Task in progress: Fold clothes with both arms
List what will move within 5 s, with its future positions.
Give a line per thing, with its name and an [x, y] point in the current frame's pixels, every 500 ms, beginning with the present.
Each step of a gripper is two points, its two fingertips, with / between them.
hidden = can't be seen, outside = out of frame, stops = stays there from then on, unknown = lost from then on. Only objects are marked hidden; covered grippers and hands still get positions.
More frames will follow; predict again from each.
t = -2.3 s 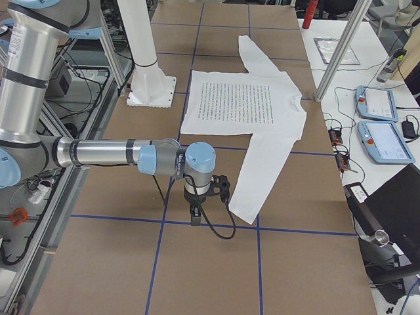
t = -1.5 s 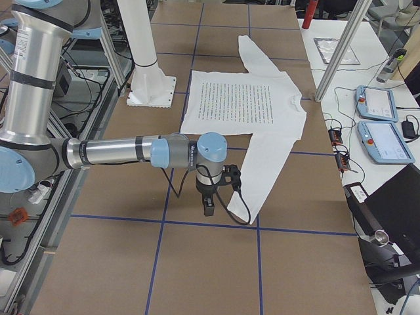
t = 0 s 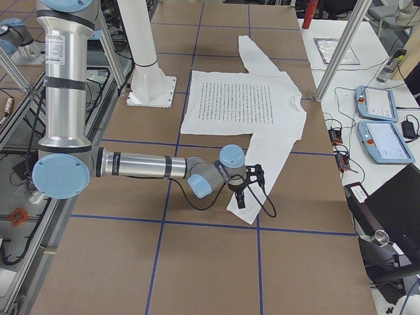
white long-sleeved shirt: [252, 117] [252, 117] [252, 117] [252, 117] [252, 116] [252, 115] [253, 112] [251, 107] [249, 103] [247, 100] [247, 99]
robot's right gripper: [238, 187]/[241, 206] [236, 197]/[237, 214] [234, 200]/[235, 216] [233, 201]/[234, 215] [234, 207]/[234, 207] [247, 191]/[247, 191] [264, 161]/[264, 161] [276, 116]/[276, 117] [269, 87]/[269, 87] [268, 70]/[268, 70] [266, 64]/[266, 64]

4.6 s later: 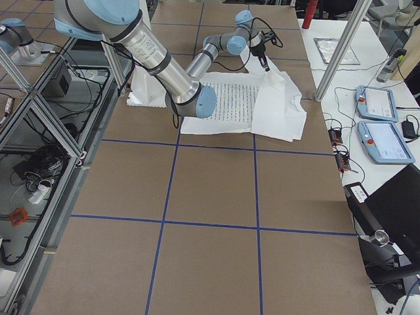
robot's left gripper: outside/[237, 2] outside/[237, 2] outside/[237, 2] outside/[237, 2] outside/[237, 2] outside/[241, 1] outside outside/[248, 2] [249, 10]/[246, 15] [243, 27]/[242, 32] [240, 34]/[239, 37]
robot's right gripper: [269, 67]/[269, 68] [264, 63]/[264, 63] [256, 63]/[256, 63] [252, 63]/[253, 66] [256, 64]/[258, 73] [267, 74]/[269, 84] [273, 94]/[277, 106] [260, 124]/[266, 139] [243, 145]/[249, 162] [241, 148]/[247, 165] [241, 148]/[247, 166]

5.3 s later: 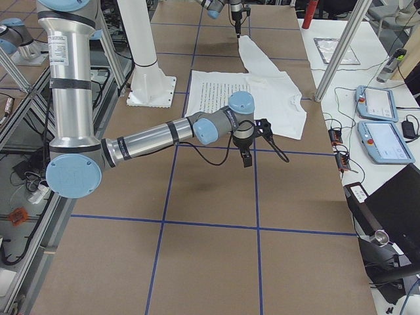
robot's left gripper: [239, 35]/[239, 39] [239, 36]/[238, 39] [239, 38]/[239, 39] [242, 36]/[242, 36] [251, 35]/[251, 35] [259, 38]/[259, 37] [263, 44]/[263, 44] [257, 67]/[257, 67] [239, 88]/[240, 88] [232, 97]/[234, 98] [235, 85]/[236, 87]
robot's right gripper: [241, 149]/[246, 166] [241, 149]/[246, 166] [241, 149]/[246, 166] [241, 148]/[247, 166] [241, 148]/[247, 166] [241, 148]/[247, 166] [241, 148]/[247, 165] [241, 149]/[246, 166] [241, 149]/[246, 166] [242, 147]/[247, 165] [249, 125]/[253, 141]

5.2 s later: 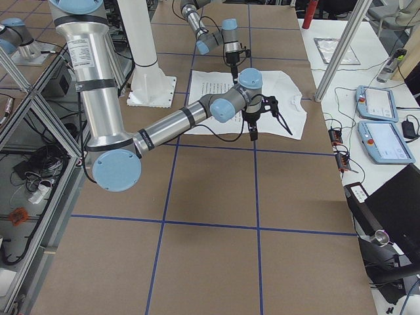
robot's left gripper: [236, 77]/[237, 80] [241, 52]/[238, 57] [246, 38]/[241, 43] [246, 38]/[241, 42] [246, 38]/[241, 42] [246, 38]/[241, 42] [246, 38]/[241, 43] [246, 38]/[241, 43] [246, 38]/[241, 42] [244, 38]/[241, 42] [231, 41]/[228, 46]
robot's right gripper: [250, 116]/[253, 131] [249, 94]/[250, 106] [250, 86]/[251, 94] [249, 89]/[249, 96] [248, 95]/[248, 100] [245, 100]/[246, 104] [243, 102]/[245, 106] [246, 110]/[251, 112] [254, 117]/[262, 118] [242, 115]/[248, 123] [222, 110]/[223, 122]

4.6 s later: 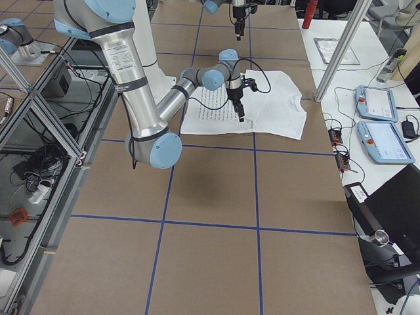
robot's left gripper: [242, 37]/[239, 42] [227, 44]/[225, 49] [210, 59]/[209, 65] [203, 67]/[202, 73] [200, 70]/[200, 74] [198, 71]/[198, 74] [197, 71]/[196, 74] [195, 72]/[195, 74] [195, 72]/[195, 72] stops
robot's right gripper: [238, 113]/[242, 122] [218, 111]/[219, 123] [205, 113]/[205, 126] [203, 114]/[203, 127] [203, 115]/[203, 127] [203, 116]/[203, 128] [203, 116]/[203, 128] [203, 116]/[203, 128] [202, 116]/[202, 129] [198, 116]/[197, 129] [189, 122]/[187, 132]

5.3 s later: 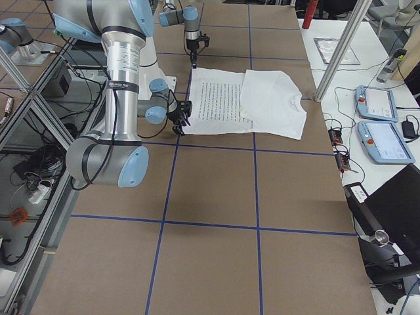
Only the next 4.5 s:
white long-sleeved shirt: [244, 103] [244, 103] [244, 102] [244, 101] [239, 97] [231, 91] [239, 94] [247, 96] stops
robot's left gripper: [195, 69]/[195, 69] [195, 68]/[195, 68] [195, 68]/[195, 68] [195, 68]/[195, 68] [187, 53]/[187, 53] [189, 36]/[189, 36] [220, 30]/[220, 30] [239, 32]/[239, 32] [250, 46]/[250, 46] [254, 54]/[254, 54]
robot's right gripper: [186, 126]/[184, 135] [184, 129]/[183, 135] [184, 129]/[184, 131] [185, 127]/[185, 128] [178, 112]/[178, 113] [182, 98]/[182, 99] [219, 90]/[219, 90] [244, 79]/[244, 80] [260, 90]/[260, 91] [266, 109]/[266, 109]

